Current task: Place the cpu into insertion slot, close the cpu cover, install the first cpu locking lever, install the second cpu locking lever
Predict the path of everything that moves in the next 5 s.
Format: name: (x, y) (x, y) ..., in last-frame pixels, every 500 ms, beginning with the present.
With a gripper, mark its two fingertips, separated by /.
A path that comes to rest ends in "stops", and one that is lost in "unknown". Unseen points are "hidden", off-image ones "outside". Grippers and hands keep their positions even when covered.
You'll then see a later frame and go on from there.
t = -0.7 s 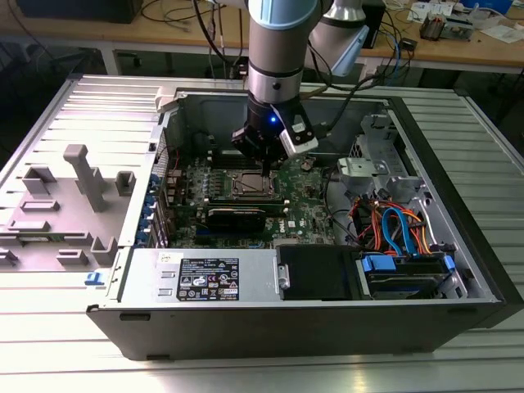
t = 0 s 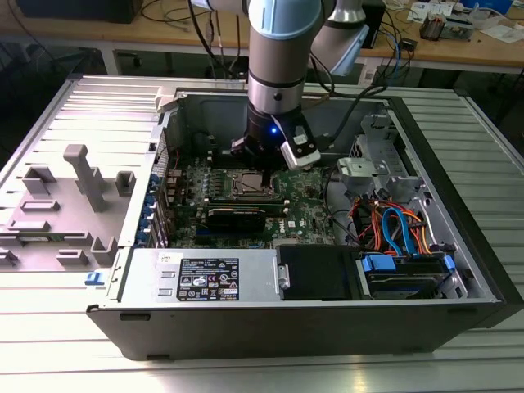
gripper: (266, 182)/(266, 182) (261, 186)/(260, 186) (259, 187)/(259, 187) (257, 186)/(257, 186) (256, 185)/(256, 185) (250, 186)/(249, 186) (245, 186)/(245, 186) (244, 187)/(244, 187) (243, 188)/(242, 188) (240, 190)/(240, 190) (238, 192)/(238, 192)

